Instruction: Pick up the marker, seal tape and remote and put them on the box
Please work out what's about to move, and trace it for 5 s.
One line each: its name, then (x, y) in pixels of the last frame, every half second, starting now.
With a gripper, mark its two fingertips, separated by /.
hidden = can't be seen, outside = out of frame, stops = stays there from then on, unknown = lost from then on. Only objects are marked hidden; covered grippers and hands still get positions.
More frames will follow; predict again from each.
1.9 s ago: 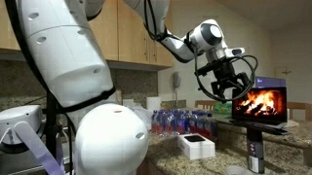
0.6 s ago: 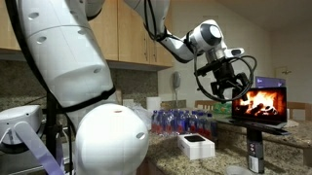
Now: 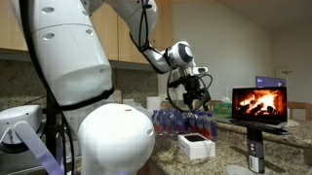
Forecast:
clear tape roll: (238, 173) (238, 173) (238, 173) (238, 173) (238, 173) (238, 173) (238, 173) (238, 173) (238, 173) (237, 172) (233, 170)
black spray can: (255, 150) (255, 150) (255, 150) (255, 150) (255, 150) (255, 150) (255, 150) (260, 152) (265, 154) stops
black remote: (259, 127) (259, 127) (259, 127) (259, 127) (259, 127) (259, 127) (259, 127) (257, 139) (253, 157) stops
gripper: (207, 111)/(194, 112) (208, 134)/(196, 131) (236, 132)/(221, 131) (242, 146)/(224, 143) (236, 145)/(217, 142) (235, 146)/(217, 143) (234, 148)/(216, 145) (235, 163)/(216, 158) outside/(214, 171) outside/(214, 173) (227, 173)/(220, 173)

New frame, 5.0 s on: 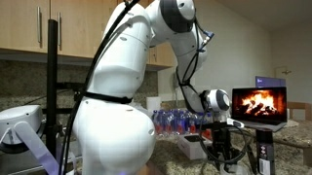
clear tape roll: (233, 170) (236, 155) (239, 141) (237, 131) (223, 132) (209, 132) (201, 132) (199, 132) (200, 131) (198, 132) (194, 132)
gripper: (227, 173)/(220, 173) (224, 170)/(220, 169) (224, 153)/(221, 152) (235, 124)/(231, 125) (227, 124)/(223, 124) (205, 133)/(202, 134) (195, 136)/(193, 137) (195, 135)/(193, 136) (196, 133)/(194, 135) (194, 135)/(192, 137) (189, 135)/(187, 137)

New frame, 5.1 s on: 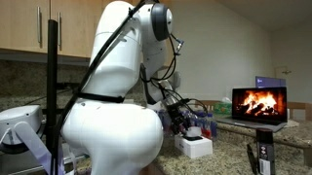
gripper: (189, 135)/(187, 137) (191, 138)/(188, 139) (188, 137)/(186, 138) (185, 137)/(182, 138) (185, 137)/(183, 138) (185, 136)/(183, 137) (185, 136)/(183, 137) (187, 137)/(185, 138) (187, 137)/(185, 138) (188, 136)/(184, 138) (190, 130)/(179, 134)

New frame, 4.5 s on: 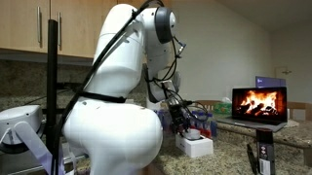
gripper: (189, 136)/(184, 138) (190, 129)/(179, 134) (202, 127)/(186, 131) (210, 127)/(194, 131) (203, 106)/(188, 110) (228, 81)/(209, 86) (265, 100)/(242, 100) (268, 114)/(247, 111) (261, 113)/(241, 110) (261, 118)/(241, 115) (268, 125)/(248, 120)

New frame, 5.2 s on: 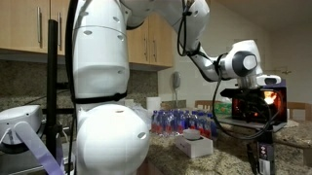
black spray can: (265, 154) (265, 154) (265, 154) (265, 154) (265, 154) (266, 154) (267, 150) (256, 125) (237, 108) (216, 100) (184, 105)
gripper: (269, 129)/(250, 123) (269, 130)/(251, 123) (270, 131)/(252, 124) (272, 134)/(253, 126) (272, 137)/(254, 129) (270, 139)/(258, 134) (270, 138)/(258, 133) (264, 110)/(250, 109) (239, 86)/(226, 88) (220, 88)/(209, 89) (187, 95)/(179, 96)

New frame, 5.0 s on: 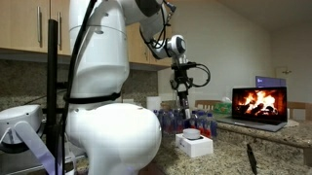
black spray can: (184, 105) (177, 107) (184, 109) (187, 113) (190, 116) (191, 118) (191, 118) (191, 119) stops
gripper: (187, 95)/(179, 96) (178, 97)/(171, 98) (187, 99)/(179, 99) (190, 105)/(182, 104) (193, 107)/(185, 106) (193, 106)/(186, 105) (193, 107)/(186, 106) stops

